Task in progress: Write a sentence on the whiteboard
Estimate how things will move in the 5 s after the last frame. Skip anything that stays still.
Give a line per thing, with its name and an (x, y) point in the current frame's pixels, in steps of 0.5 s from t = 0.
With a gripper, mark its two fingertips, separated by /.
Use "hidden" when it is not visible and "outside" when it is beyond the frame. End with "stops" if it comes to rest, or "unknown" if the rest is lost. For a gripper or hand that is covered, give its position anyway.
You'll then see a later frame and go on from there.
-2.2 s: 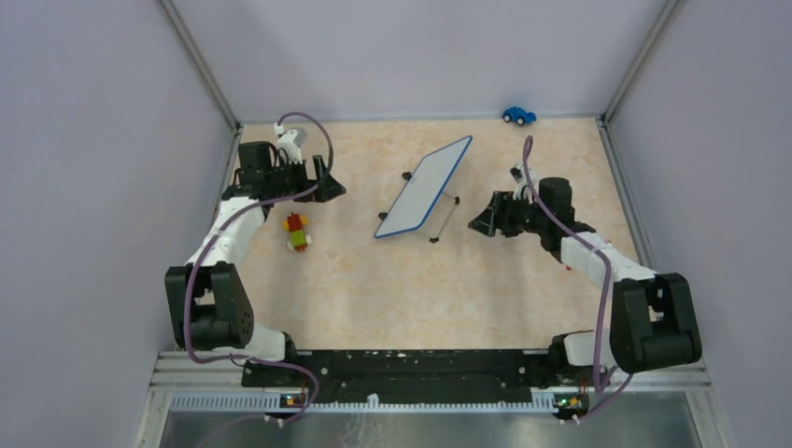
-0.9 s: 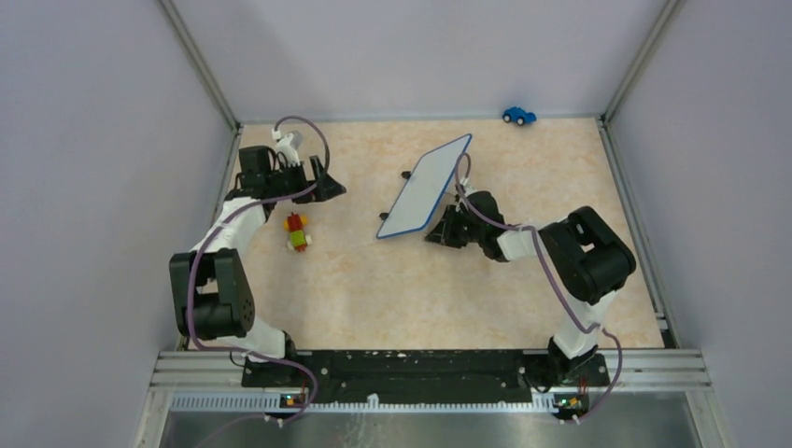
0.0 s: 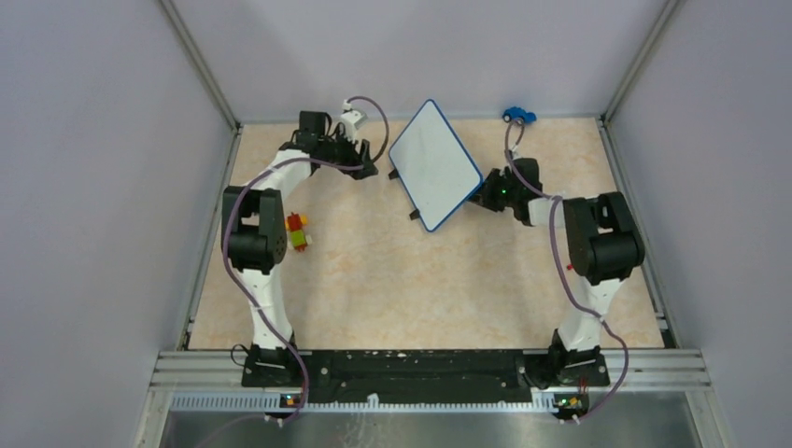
blue-framed whiteboard: (436, 165) (436, 165) (452, 169) (469, 173) (476, 174) (476, 174) (476, 175) (476, 175) (471, 186) (460, 216) (454, 240)
robot's left gripper: (364, 162)/(378, 172) (382, 170)/(394, 182) (394, 181)/(402, 192) (422, 215)/(428, 227) (459, 238)/(465, 252) (410, 189)/(421, 206) (388, 183)/(400, 197) (388, 186)/(400, 199) (387, 186)/(400, 199) (384, 185)/(397, 198) (376, 181)/(390, 193)
robot's right gripper: (468, 198)/(469, 198) (491, 187)/(493, 188) (511, 188)/(514, 190) (521, 197)/(526, 199) (528, 207)/(541, 208) (505, 223)/(517, 220) (497, 228)/(506, 227) (496, 221)/(501, 220) (500, 224)/(503, 224) (501, 248)/(504, 247) (503, 267)/(505, 265)

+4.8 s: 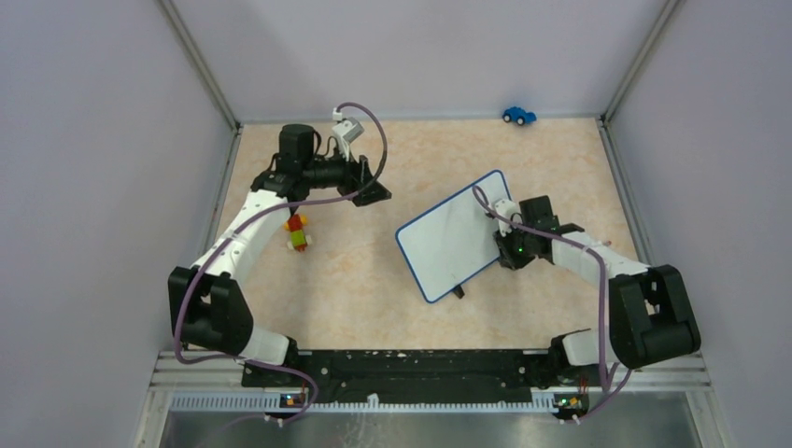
blue-framed whiteboard: (455, 236) (449, 249) stops
white marker pen: (588, 256) (588, 256) (588, 256) (588, 256) (588, 256) (588, 256) (588, 256) (576, 248) (560, 217) (539, 133) (476, 117)
red marker cap: hidden hidden hidden hidden hidden hidden (573, 265) (570, 262) (558, 236) (531, 157) (468, 144)
robot's left gripper: (377, 181)/(391, 193) (376, 182)/(390, 194) (375, 182)/(390, 194) (374, 181)/(390, 194) (368, 176)/(386, 189) (353, 174)/(373, 182) (353, 175)/(372, 182) (352, 173)/(371, 180) (354, 173)/(372, 182) (360, 154)/(376, 165) (407, 144)/(418, 163)
robot's right gripper: (502, 263)/(505, 261) (498, 272)/(501, 269) (494, 289)/(499, 281) (495, 276)/(507, 261) (547, 237)/(567, 230) (576, 255)/(598, 259) (575, 259)/(594, 265) (570, 253)/(573, 253) (560, 232)/(560, 232) (539, 135)/(539, 135) (475, 121)/(475, 121)

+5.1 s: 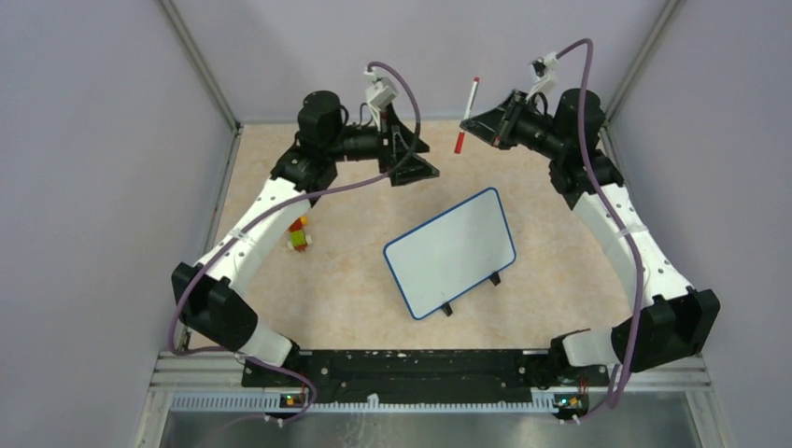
white marker pen: (467, 115) (447, 115) (448, 119) (442, 134) (443, 160) (448, 185) (449, 195) stops
red marker cap: (459, 142) (441, 140) (434, 142) (425, 154) (423, 171) (425, 190) (426, 201) stops
robot's left gripper: (429, 148)/(437, 168) (439, 145)/(454, 158) (442, 148)/(442, 148) (424, 160)/(424, 160) (422, 177)/(422, 177) (430, 199)/(430, 199) (427, 208)/(427, 208) (428, 212)/(428, 212) (427, 212)/(427, 212) stops
robot's right gripper: (463, 123)/(463, 123) (441, 128)/(441, 128) (440, 130)/(442, 131) (454, 146)/(470, 140) (448, 171)/(458, 164) (436, 187)/(441, 184) (438, 200)/(441, 198) stops

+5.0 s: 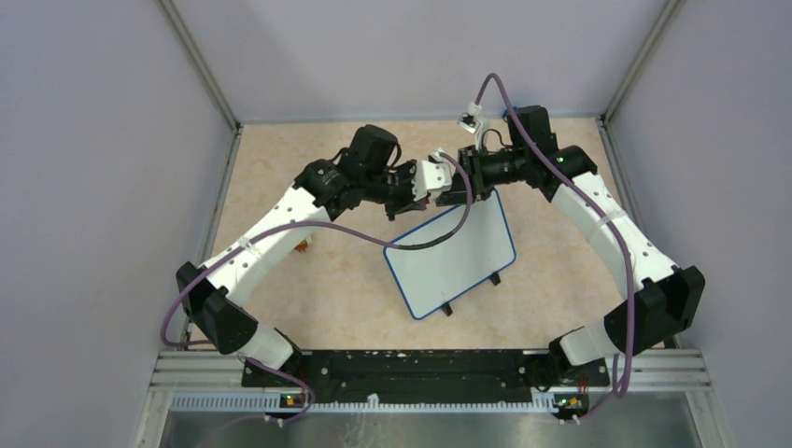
white marker pen: (449, 198) (449, 197) (453, 190) (461, 178) (451, 189) (454, 185) (461, 176) (480, 178) (482, 207) (475, 220) (467, 229)
red marker cap: (426, 203) (426, 202) (431, 193) (441, 179) (429, 191) hidden hidden hidden hidden (335, 250) (338, 253)
robot's left gripper: (425, 206)/(425, 206) (426, 206)/(426, 206) (422, 187)/(430, 218) (404, 163)/(416, 193) (424, 182)/(429, 209) (429, 198)/(430, 200) (421, 191)/(422, 193) (358, 215)/(359, 216) (342, 241)/(343, 242) (341, 249)/(342, 250) (341, 248)/(351, 255)
robot's right gripper: (437, 202)/(441, 199) (437, 201)/(440, 200) (441, 197)/(442, 197) (466, 176)/(467, 176) (444, 190)/(444, 190) (441, 195)/(441, 195) (459, 181)/(460, 181) (480, 174)/(480, 174) (482, 209)/(482, 208) (474, 222)/(475, 222) (467, 228)/(467, 227)

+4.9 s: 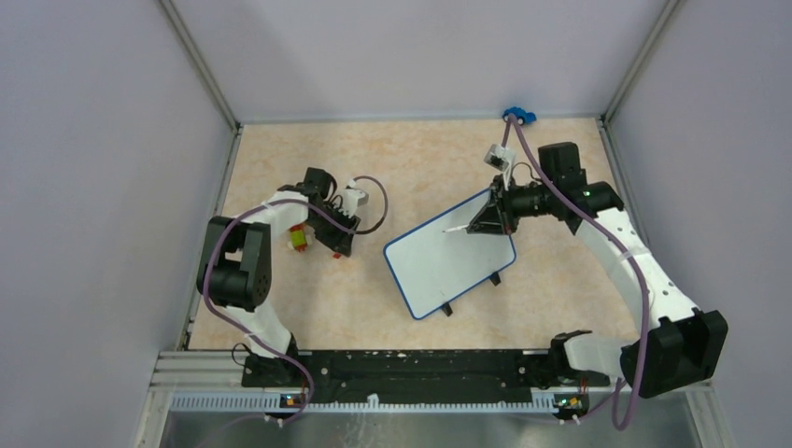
white marker pen: (468, 226) (460, 238) (451, 236) (444, 246) (438, 255) (443, 254) (443, 257) (437, 255) (429, 259) (423, 255) (420, 254)
robot's left gripper: (340, 248)/(349, 254) (357, 199)/(367, 209) (396, 227)/(399, 234) (410, 238)/(410, 238) (415, 234)/(415, 234) (416, 236)/(416, 236) (416, 243)/(416, 243) (412, 242)/(415, 244) (406, 240)/(407, 241) stops
robot's right gripper: (467, 227)/(468, 227) (461, 241)/(461, 240) (448, 238)/(449, 236) (441, 247)/(441, 246) (431, 253)/(431, 251) (441, 253)/(442, 251) (440, 253)/(440, 251) (435, 256)/(435, 254) (426, 259)/(427, 257) (420, 254)/(420, 253) (417, 257)/(417, 255)

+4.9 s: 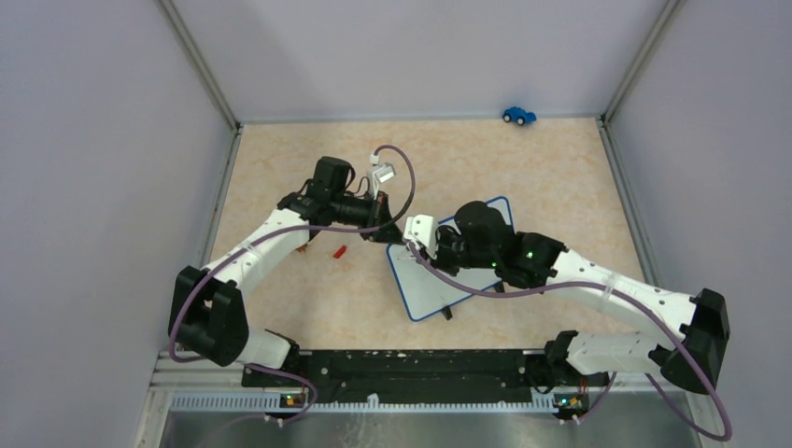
robot's right gripper: (417, 257)/(417, 255) (416, 264)/(416, 262) (417, 261)/(417, 260) (416, 250)/(416, 248) (419, 250)/(420, 248) (426, 260)/(426, 259) (426, 257)/(426, 256) (426, 244)/(427, 242) (431, 250)/(431, 249) (434, 260)/(434, 258) (419, 249)/(420, 247)

